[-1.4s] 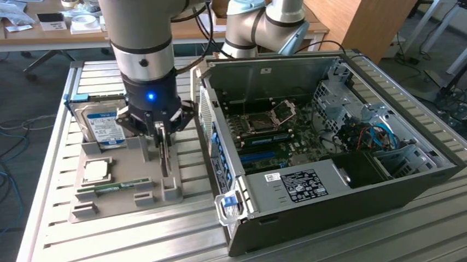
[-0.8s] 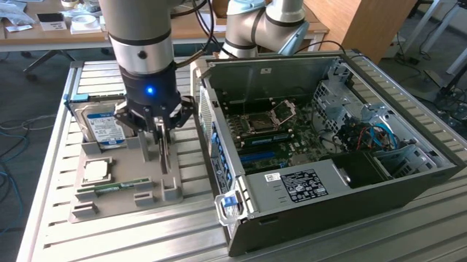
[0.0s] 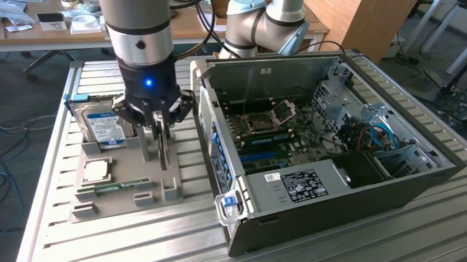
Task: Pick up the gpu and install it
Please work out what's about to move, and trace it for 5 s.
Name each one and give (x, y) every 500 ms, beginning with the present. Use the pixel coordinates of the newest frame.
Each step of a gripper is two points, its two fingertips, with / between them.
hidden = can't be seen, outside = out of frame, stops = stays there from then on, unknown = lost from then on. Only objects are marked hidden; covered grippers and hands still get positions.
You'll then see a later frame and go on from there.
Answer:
slim graphics card: (161, 140) (161, 137) (160, 134) (160, 130) (159, 127) (159, 127) (159, 125) (158, 122) (158, 118) (158, 114) (157, 113)
gripper: (167, 136)/(158, 137) (167, 133)/(157, 134) (166, 130)/(157, 131) (166, 127)/(156, 128) (165, 125)/(156, 126) (165, 125)/(156, 126) (165, 123)/(156, 124) (165, 120)/(155, 121) (164, 116)/(154, 117) (164, 112)/(154, 113) (164, 111)/(154, 112)

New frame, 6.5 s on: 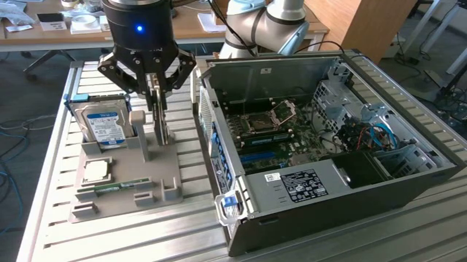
slim graphics card: (157, 109) (157, 108) (156, 107) (156, 106) (156, 105) (156, 101) (155, 97) (155, 93) (155, 91) stops
gripper: (163, 108)/(153, 109) (163, 108)/(153, 109) (163, 108)/(153, 109) (163, 106)/(153, 107) (163, 104)/(152, 105) (162, 101)/(152, 102) (162, 97)/(151, 98) (161, 94)/(150, 95) stops

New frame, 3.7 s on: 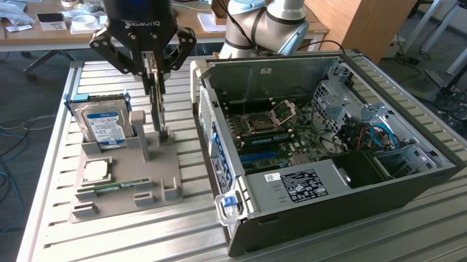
slim graphics card: (155, 92) (154, 91) (154, 90) (154, 89) (154, 88) (156, 87) (157, 86) (159, 85) (160, 84) (166, 83) (174, 82)
gripper: (161, 93)/(150, 94) (161, 92)/(150, 93) (161, 91)/(150, 92) (161, 91)/(150, 92) (161, 89)/(150, 90) (161, 89)/(150, 90) (161, 89)/(150, 89) (164, 88)/(153, 89) (167, 87)/(156, 88) (172, 85)/(161, 86) (179, 84)/(168, 85)

